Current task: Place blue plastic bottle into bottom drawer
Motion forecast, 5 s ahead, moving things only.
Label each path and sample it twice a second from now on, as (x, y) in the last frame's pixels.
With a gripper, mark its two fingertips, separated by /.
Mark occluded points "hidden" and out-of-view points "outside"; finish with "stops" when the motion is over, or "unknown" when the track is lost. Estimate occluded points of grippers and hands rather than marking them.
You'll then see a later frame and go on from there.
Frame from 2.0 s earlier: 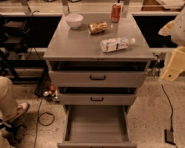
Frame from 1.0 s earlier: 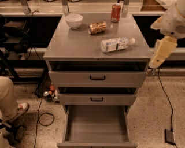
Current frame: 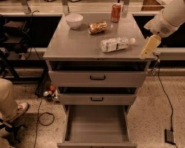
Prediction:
clear plastic bottle with blue label: (117, 45) (117, 45) (117, 45) (117, 45) (117, 45) (117, 45) (117, 45) (117, 44) (117, 44) (122, 42) (129, 45)
robot gripper with yellow fingers: (141, 58)/(144, 27) (138, 55)/(139, 25) (133, 52)/(134, 24) (129, 52)/(129, 25) (125, 53)/(125, 27) (122, 53)/(122, 28) (121, 54)/(121, 29) (119, 51)/(119, 36) (119, 49)/(119, 38) (124, 47)/(124, 35) (133, 50)/(131, 37)

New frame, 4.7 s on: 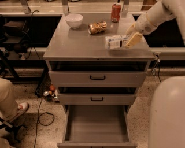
clear plastic bottle with blue label: (123, 41) (132, 47) (141, 53) (141, 54) (143, 61) (139, 86) (133, 105) (128, 117) (127, 118) (116, 126) (111, 128)
robot gripper with yellow fingers: (126, 46)/(125, 34) (136, 52)/(134, 39) (146, 58)/(143, 44) (146, 60)/(143, 45) (147, 67)/(145, 52) (144, 91)/(141, 77) (138, 111)/(135, 97) (133, 123)/(130, 108) (132, 125)/(129, 110) (118, 132)/(118, 120) (113, 134)/(114, 123)

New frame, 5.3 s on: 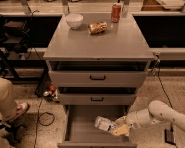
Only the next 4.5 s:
clear plastic bottle with blue label: (111, 127) (109, 125) (106, 125) (103, 125) (99, 126) (95, 126) (93, 127) (94, 126) (95, 128) (96, 129)
robot gripper with yellow fingers: (113, 133)/(114, 122) (111, 131)/(112, 121) (107, 129)/(109, 120) (103, 130)/(105, 121) (99, 130)/(102, 122) (95, 130)/(98, 123) (92, 130)/(96, 123) (94, 129)/(99, 120) (99, 128)/(107, 116) (101, 127)/(112, 113)

